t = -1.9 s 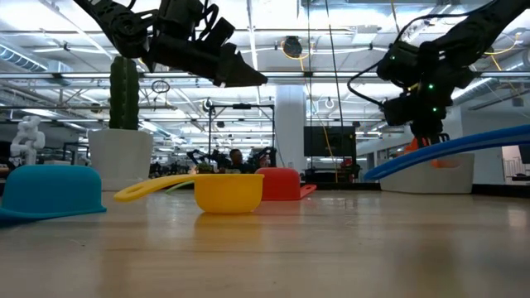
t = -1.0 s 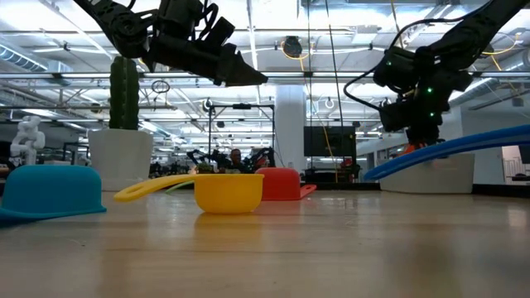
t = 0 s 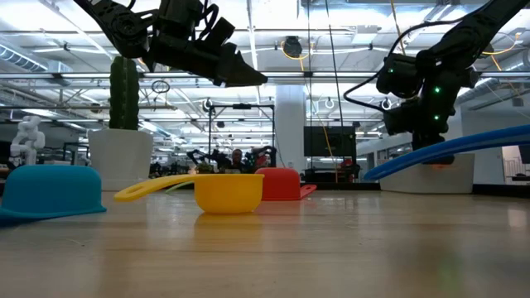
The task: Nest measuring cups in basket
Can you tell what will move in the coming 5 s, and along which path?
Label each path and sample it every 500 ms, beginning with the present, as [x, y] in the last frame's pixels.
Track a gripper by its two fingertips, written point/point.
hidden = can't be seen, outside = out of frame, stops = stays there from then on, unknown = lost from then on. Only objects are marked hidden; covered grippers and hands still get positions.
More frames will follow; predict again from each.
robot's left gripper: [262, 82]/[267, 80] [261, 83]/[266, 81] [261, 83]/[266, 81] [260, 85]/[266, 82] [261, 87]/[266, 83] [284, 56]/[285, 46] [301, 0]/outside outside [421, 41]/outside [413, 118]/[462, 96] [420, 187]/[463, 203]
robot's right gripper: [418, 160]/[415, 149] [414, 159]/[412, 147] [414, 158]/[413, 147] [405, 143]/[408, 133] [377, 120]/[381, 117] [366, 97]/[366, 97] [365, 89]/[364, 91] [363, 66]/[360, 73] [377, 70]/[370, 78] [382, 60]/[375, 72] [385, 59]/[377, 71]

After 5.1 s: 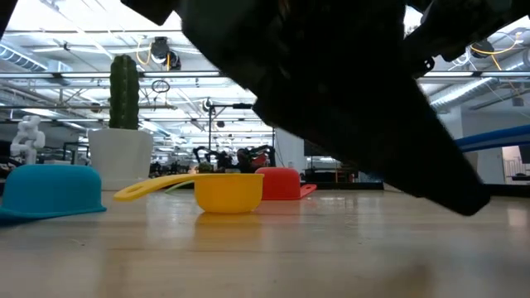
blue measuring cup: [467, 147] [477, 142] [485, 137] [492, 131] [492, 128] [421, 122] [418, 122] [419, 120] [427, 103] [409, 43] [395, 7]
robot's left gripper: [425, 189]/[473, 207] [430, 188]/[459, 197] [437, 182]/[452, 184] [470, 156]/[480, 156] [444, 153]/[445, 153] [346, 118]/[347, 118] [344, 120]/[344, 120] [347, 116]/[347, 116] [322, 64]/[336, 65] [327, 72]/[341, 69] [355, 44]/[370, 29]
robot's right gripper: [387, 57]/[378, 70] [392, 52]/[382, 67] [392, 53]/[381, 67] [392, 53]/[381, 67] [393, 55]/[382, 69] [381, 72]/[377, 81] [361, 111]/[357, 108] [360, 111]/[359, 111] [375, 91]/[375, 91] [356, 22]/[356, 22] outside

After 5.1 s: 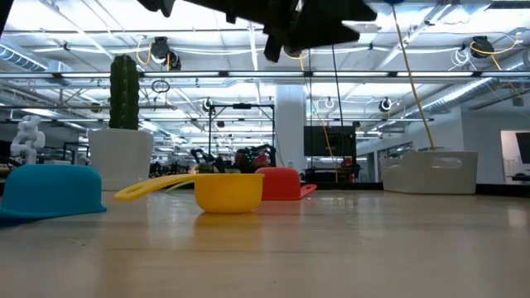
blue measuring cup: [393, 1] hidden hidden hidden hidden hidden hidden [298, 17] [294, 43] [292, 56] [291, 58]
robot's left gripper: [361, 33]/[377, 16] outside outside outside outside outside outside [281, 56]/[281, 56] [272, 83]/[272, 83] [266, 93]/[266, 93] [264, 96]/[264, 96]

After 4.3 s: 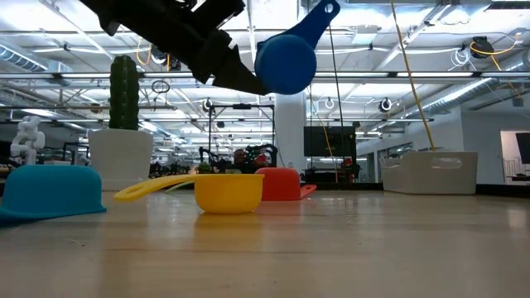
blue measuring cup: [292, 55] [292, 57] [291, 60] [290, 63] [294, 69] [329, 93] [387, 115] [404, 131] [420, 147] [426, 160] [430, 166]
robot's left gripper: [267, 91]/[267, 91] [264, 95]/[265, 95] [262, 99]/[262, 100] [262, 98]/[262, 99] [261, 100]/[261, 101] [237, 122]/[240, 127] [226, 134]/[229, 139] [232, 129]/[235, 133] stops
robot's right gripper: outside outside outside [332, 21]/[332, 21] [330, 18]/[330, 18] [357, 50]/[357, 50] [403, 75]/[403, 75] [428, 99]/[428, 98] [417, 115]/[417, 115] [418, 128]/[417, 128] [421, 143]/[420, 136]

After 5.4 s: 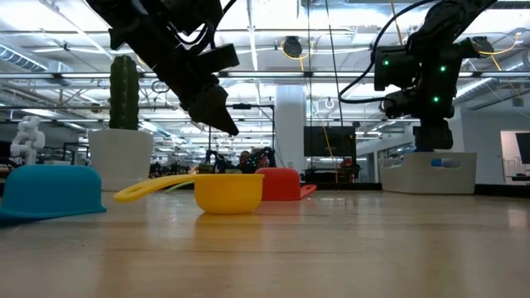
robot's left gripper: [235, 129]/[238, 133] [235, 129]/[238, 133] [235, 129]/[238, 133] [238, 127]/[242, 131] [246, 124]/[250, 127] [247, 124]/[250, 127] [247, 124]/[250, 127] [250, 121]/[253, 124] [260, 109]/[263, 110] [274, 62]/[277, 60] [245, 67]/[243, 64]
robot's right gripper: [426, 145]/[425, 136] [445, 152]/[442, 144] [451, 146]/[448, 138] [415, 128]/[422, 124] [417, 164]/[420, 162] [429, 164]/[430, 164] [441, 167]/[441, 167] [417, 141]/[417, 141] [352, 79]/[352, 79] [336, 90]/[336, 90] [331, 133]/[331, 133]

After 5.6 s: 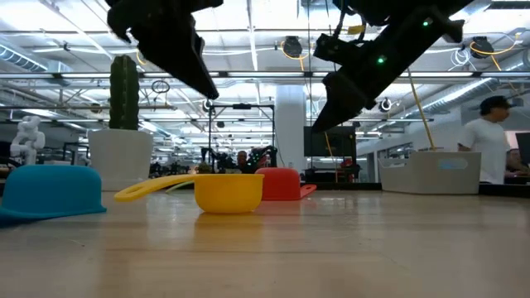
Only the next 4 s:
robot's left gripper: [218, 98]/[216, 98] [238, 99]/[238, 100] [266, 109]/[269, 109] [279, 127]/[282, 129] [280, 128]/[282, 130] [270, 139]/[270, 141] [272, 142]/[271, 144] [268, 167]/[268, 170] [267, 168]/[267, 171]
robot's right gripper: [316, 130]/[316, 130] [312, 150]/[316, 152] [311, 156]/[320, 164] [314, 153]/[321, 164] [313, 152]/[321, 165] [315, 178]/[324, 189] [309, 176]/[317, 188] [309, 178]/[316, 189] [313, 182]/[317, 188]

